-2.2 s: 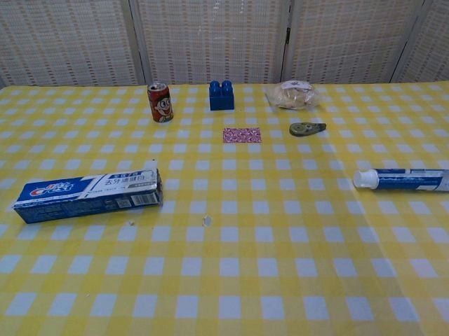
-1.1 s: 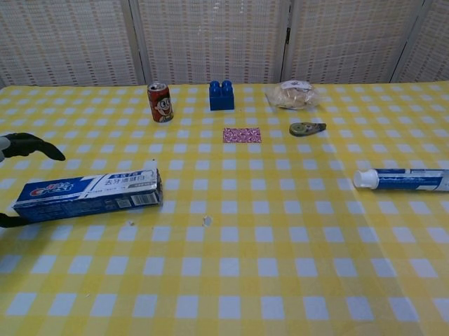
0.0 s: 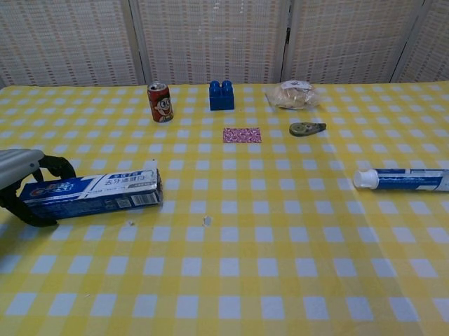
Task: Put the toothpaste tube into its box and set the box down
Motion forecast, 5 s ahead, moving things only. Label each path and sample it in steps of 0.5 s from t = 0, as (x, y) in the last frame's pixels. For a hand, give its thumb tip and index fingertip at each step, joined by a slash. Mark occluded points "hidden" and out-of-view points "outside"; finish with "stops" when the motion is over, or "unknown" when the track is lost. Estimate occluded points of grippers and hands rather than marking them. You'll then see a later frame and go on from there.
blue and white toothpaste box: (89, 195) (89, 188) (102, 192) (104, 196) (96, 184) (95, 178) (94, 175) (94, 172) (92, 172) (103, 181) (116, 186)
toothpaste tube with white cap: (410, 179) (410, 179) (410, 179) (410, 179) (410, 179) (410, 179) (408, 176) (404, 169) (394, 149) (373, 127) (347, 136)
left robot hand: (57, 223)/(69, 179) (66, 213)/(64, 175) (73, 225)/(74, 178) (67, 233)/(72, 179) (62, 221)/(66, 169) (63, 214)/(66, 164) (63, 210)/(65, 162) (63, 207)/(64, 159) (62, 207)/(63, 159) (72, 214)/(75, 165) (83, 217)/(89, 168)
right robot hand: outside outside outside (448, 173)/(442, 125) (448, 194)/(429, 149) (446, 193)/(427, 166) (441, 188)/(428, 166) (435, 178)/(428, 159) (426, 154)/(423, 136) (407, 135)/(408, 112) (384, 142)/(383, 118)

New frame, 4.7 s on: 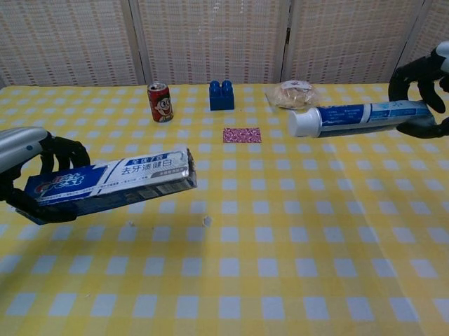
blue and white toothpaste box: (108, 186) (122, 186) (145, 188) (154, 189) (168, 190) (181, 173) (192, 169) (195, 157) (191, 141) (185, 124) (172, 91)
toothpaste tube with white cap: (361, 118) (337, 148) (317, 153) (307, 161) (288, 165) (272, 149) (269, 135) (260, 125) (264, 95) (225, 103) (193, 72)
left robot hand: (76, 217)/(81, 169) (88, 218)/(94, 168) (108, 218)/(116, 168) (116, 219)/(125, 169) (128, 221)/(137, 170) (142, 209)/(146, 156) (152, 210)/(154, 156) (155, 201)/(155, 147) (155, 190)/(151, 136) (148, 173)/(143, 120) (140, 147)/(130, 96)
right robot hand: (397, 127)/(398, 103) (375, 152)/(373, 129) (356, 160)/(354, 136) (345, 167)/(343, 144) (327, 166)/(324, 143) (309, 151)/(307, 128) (301, 133)/(298, 108) (290, 129)/(286, 100) (289, 96)/(261, 57) (300, 73)/(270, 10) (325, 42)/(294, 17)

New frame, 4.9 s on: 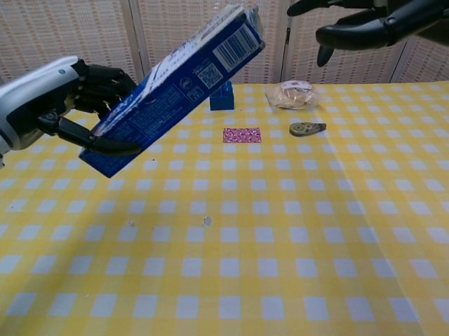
blue and white toothpaste box: (173, 92) (169, 90) (164, 88) (159, 88) (156, 94) (161, 95) (169, 99) (173, 96) (167, 103) (157, 147) (155, 205)
toothpaste tube with white cap: (194, 72) (190, 71) (185, 70) (180, 70) (177, 76) (182, 78) (190, 82) hidden hidden hidden hidden
left robot hand: (141, 148)/(130, 97) (137, 145)/(127, 94) (133, 143)/(123, 91) (129, 143)/(119, 91) (127, 148)/(117, 95) (129, 149)/(121, 96) (136, 152)/(128, 97) (138, 149)/(130, 94) (132, 153)/(125, 100) (123, 188)/(120, 137) (124, 235)/(127, 188)
right robot hand: (316, 35)/(288, 13) (357, 71)/(318, 33) (384, 105)/(337, 55) (361, 124)/(318, 69) (353, 102)/(313, 39) (325, 104)/(283, 39) (301, 107)/(263, 41) (281, 118)/(255, 46) (321, 101)/(289, 30) (408, 102)/(384, 37) (448, 133)/(445, 80)

